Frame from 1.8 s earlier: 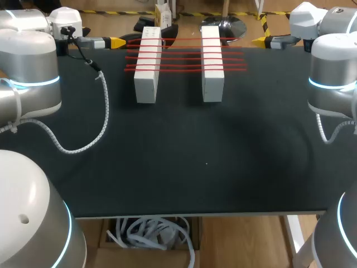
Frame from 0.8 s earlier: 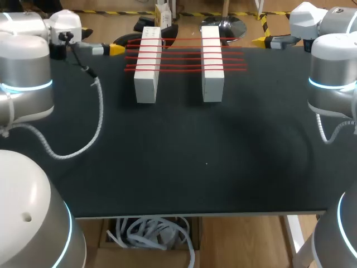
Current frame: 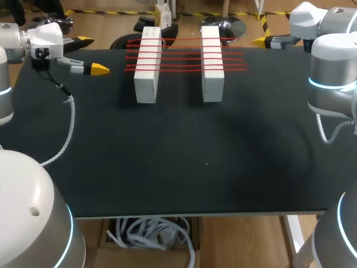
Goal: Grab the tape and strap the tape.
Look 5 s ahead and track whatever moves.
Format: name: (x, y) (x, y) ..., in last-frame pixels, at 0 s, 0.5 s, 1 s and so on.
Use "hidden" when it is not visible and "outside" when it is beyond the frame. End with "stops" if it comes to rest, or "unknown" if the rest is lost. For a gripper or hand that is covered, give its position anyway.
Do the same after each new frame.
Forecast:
robot's left gripper: (100, 54) (106, 53) (114, 62) (116, 65) (118, 65) (121, 66) (122, 65) (121, 66) (122, 68) stops

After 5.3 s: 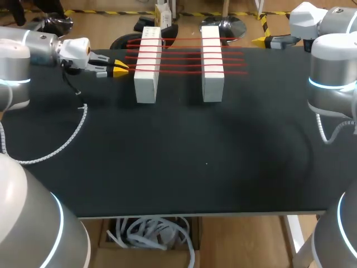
red cable tie: (186, 72) (187, 70) (184, 72) (186, 66) (184, 66) (185, 60) (196, 47) (201, 43) (207, 39) stops
robot's left gripper: (125, 68) (128, 64) (128, 60) (126, 59) (126, 59) (128, 56) (129, 47) (131, 42) (135, 40) stops

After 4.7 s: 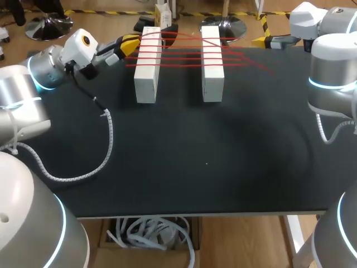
robot's right gripper: (271, 29) (271, 29) (287, 28) (286, 43) (283, 53) (275, 60) (275, 60) (277, 60) (281, 63) (269, 64) (267, 58)

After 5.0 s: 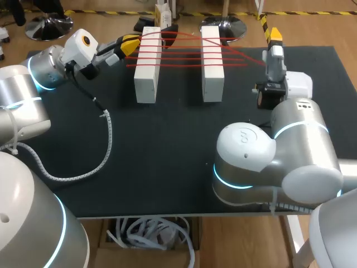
red cable tie: (208, 40) (208, 39) (209, 39) (209, 39) (209, 39) (209, 39) (209, 38) (210, 36) (211, 38) (210, 38) (212, 31)
robot's right gripper: (267, 58) (259, 52) (257, 50) (258, 51) (260, 53) (259, 51) stops

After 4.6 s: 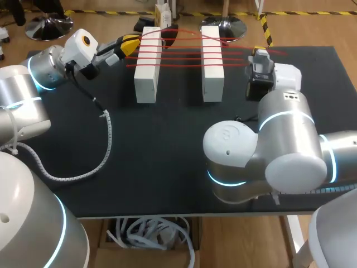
red cable tie: (210, 37) (213, 30) (215, 23) (216, 17) (216, 17) (217, 16) (219, 15) (220, 13) (223, 15) (224, 21) (221, 40)
robot's left gripper: (136, 40) (145, 39) (145, 35) (148, 26) (147, 24) (147, 17) (149, 16) (155, 11) stops
robot's right gripper: (257, 52) (257, 52) (257, 52) (257, 52) (257, 52) (257, 52) (257, 52) (257, 52) (258, 50) (267, 42) (271, 43)

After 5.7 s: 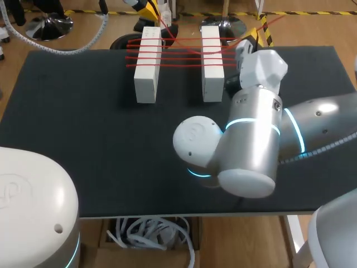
red cable tie: (211, 53) (205, 59) (205, 58) (207, 57) (210, 55) (211, 51) (207, 48) (206, 45) (204, 42) (201, 40) (198, 40)
robot's right gripper: (255, 35) (247, 40) (242, 26) (241, 26) (242, 28) (248, 21) (237, 10) (234, 5) (231, 1) outside (214, 4)

